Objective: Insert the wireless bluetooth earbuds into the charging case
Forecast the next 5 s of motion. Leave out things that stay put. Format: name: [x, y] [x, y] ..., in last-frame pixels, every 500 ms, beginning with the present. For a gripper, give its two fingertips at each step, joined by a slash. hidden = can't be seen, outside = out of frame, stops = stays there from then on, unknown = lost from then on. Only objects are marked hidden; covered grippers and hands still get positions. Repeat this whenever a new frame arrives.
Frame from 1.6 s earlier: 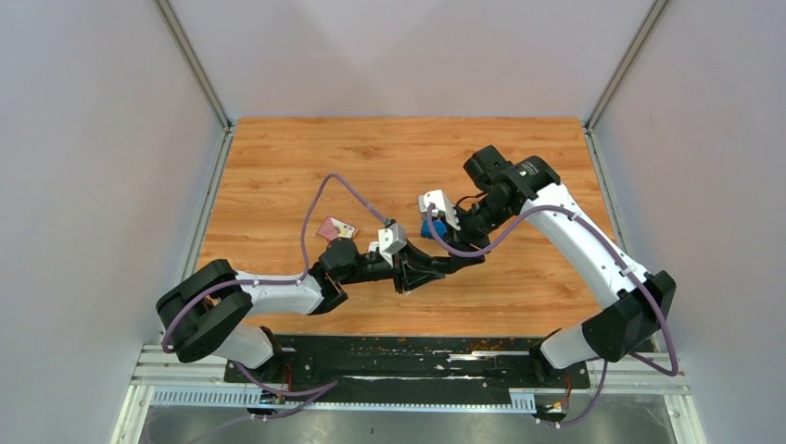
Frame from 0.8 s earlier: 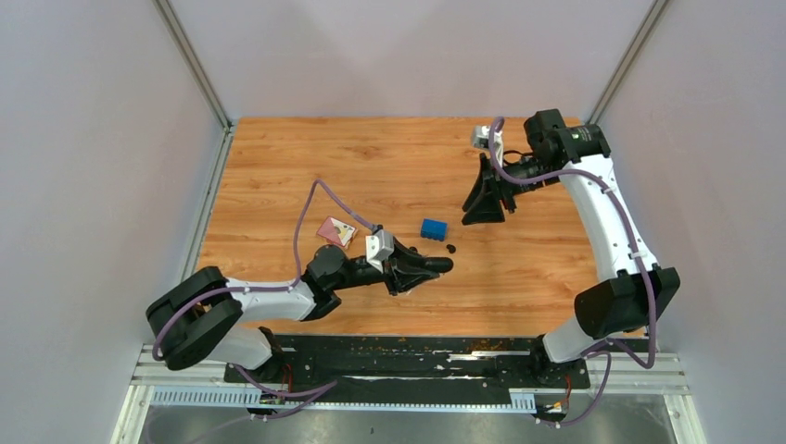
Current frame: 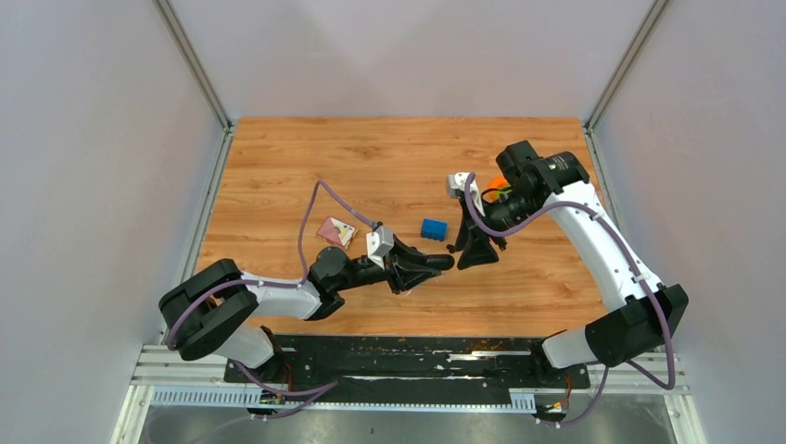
black charging case: [441, 261] [442, 261] [442, 261] [442, 261] [442, 260] [443, 261] [443, 261] [440, 260] [427, 258] [415, 255] [410, 254]
robot's left gripper: [440, 262]/[441, 270] [443, 262]/[444, 270] [443, 264]/[445, 271] [443, 261]/[445, 272] [443, 261]/[445, 270] [445, 263]/[447, 271] [443, 266]/[445, 274] [443, 268]/[444, 276] [436, 262]/[437, 270] [410, 258]/[412, 267] [410, 260]/[412, 268]
robot's right gripper: [458, 266]/[455, 251] [450, 265]/[448, 256] [450, 267]/[448, 259] [450, 265]/[448, 256] [450, 264]/[449, 256] [451, 265]/[449, 255] [447, 259]/[445, 248] [446, 253]/[444, 242] [458, 234]/[459, 224] [453, 237]/[456, 235] [454, 238]/[457, 236]

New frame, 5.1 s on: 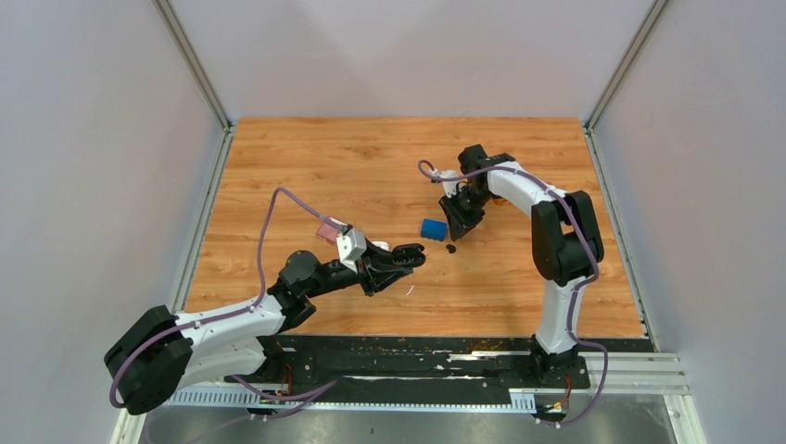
robot's right gripper: [453, 239]/[457, 237] [453, 241]/[457, 239] [453, 244]/[458, 241] [450, 249]/[455, 246] [449, 251]/[452, 249] [446, 249]/[450, 247] [446, 249]/[448, 248] [445, 249]/[448, 247] [446, 247]/[447, 247] [456, 223]/[456, 222] [465, 236]/[465, 235]

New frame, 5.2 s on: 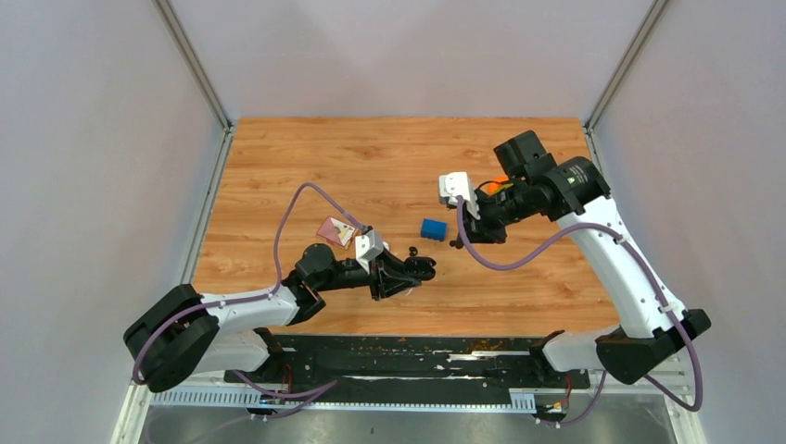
black earbud: [454, 244] [426, 254] hidden hidden hidden hidden hidden hidden hidden hidden hidden
robot's right gripper: [458, 242]/[458, 240] [428, 255]/[427, 253] [422, 261]/[422, 260] [419, 262]/[418, 260] [414, 265]/[414, 263] [413, 266]/[412, 265] [412, 267]/[411, 266] [411, 268]/[409, 263] [443, 235]/[443, 230] [454, 218]/[454, 216] [465, 241]/[465, 238]

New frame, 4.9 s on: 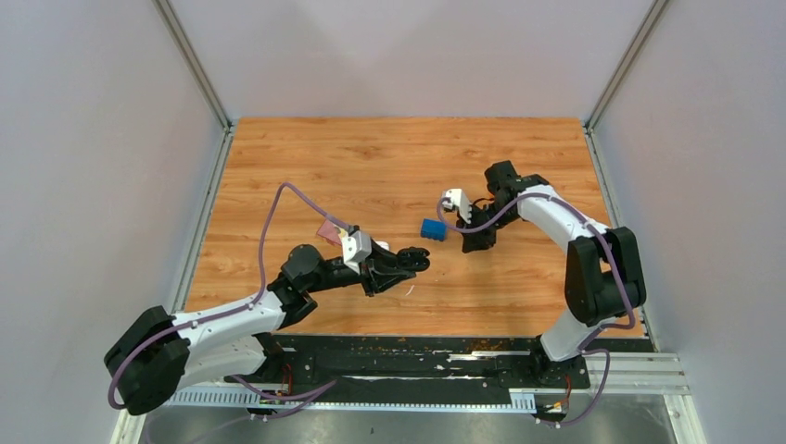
black charging case: [414, 259] [406, 249] stops
robot's left gripper: [414, 264]/[416, 272] [407, 254]/[410, 262] stops
robot's right gripper: [464, 250]/[464, 247] [464, 242]/[465, 238] [439, 248]/[440, 246] [421, 247]/[423, 246] [419, 248]/[421, 247] [417, 249]/[421, 248] [412, 249]/[416, 247] stops

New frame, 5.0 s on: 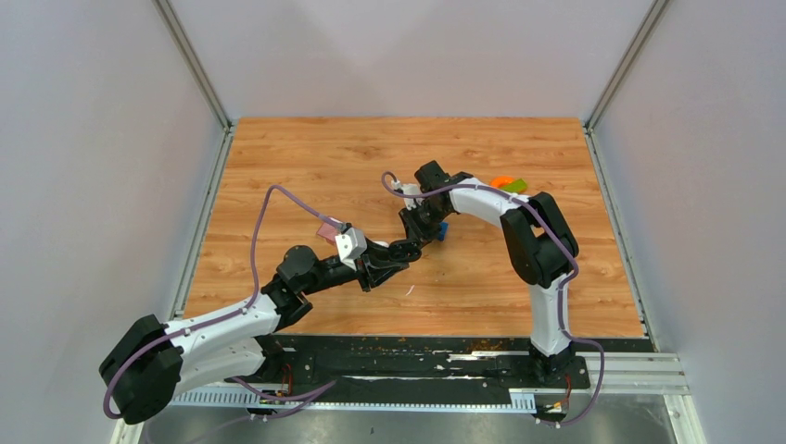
black earbud: hidden hidden hidden [415, 235] [434, 190] [424, 213] hidden hidden hidden hidden hidden
robot's right gripper: [409, 252]/[412, 251] [408, 251]/[411, 249] [407, 248]/[408, 247] [417, 229]/[418, 228] [442, 179]/[443, 179] [434, 199]/[434, 198] [429, 253]/[428, 251] [426, 259]/[425, 258] [418, 262]/[418, 261] stops

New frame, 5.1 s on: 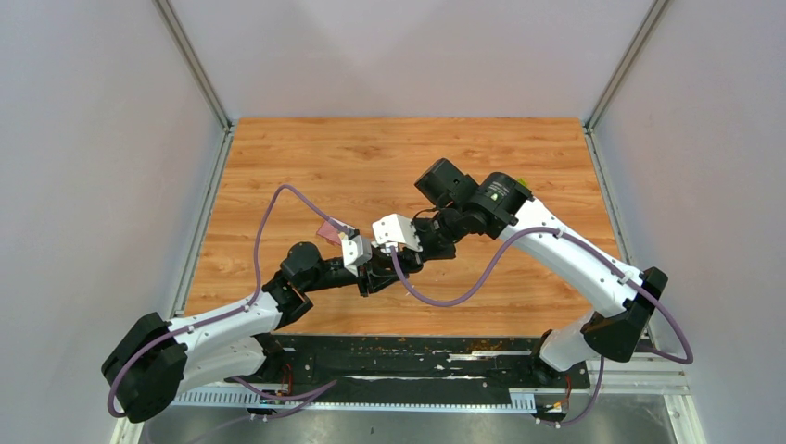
black charging case: [409, 260] [409, 261] [409, 261] [408, 259] [404, 256] [405, 255] [413, 236] [417, 243] [421, 248] stops
robot's left gripper: [407, 265]/[409, 274] [407, 266]/[408, 275] [406, 266]/[408, 274] [406, 266]/[408, 274] [402, 256]/[406, 264] [403, 257]/[406, 264] [411, 243]/[417, 246] [416, 254]/[422, 254] [415, 260]/[430, 258] [372, 227]/[398, 229] [272, 197]/[313, 198]
robot's right gripper: [417, 262]/[417, 260] [418, 266]/[417, 263] [419, 262]/[416, 252] [420, 284]/[410, 242] [421, 286]/[410, 246] [440, 253]/[443, 214] [491, 225]/[519, 202] [502, 228]/[532, 214] [500, 228]/[530, 215] [505, 225]/[538, 214] [515, 212]/[550, 209]

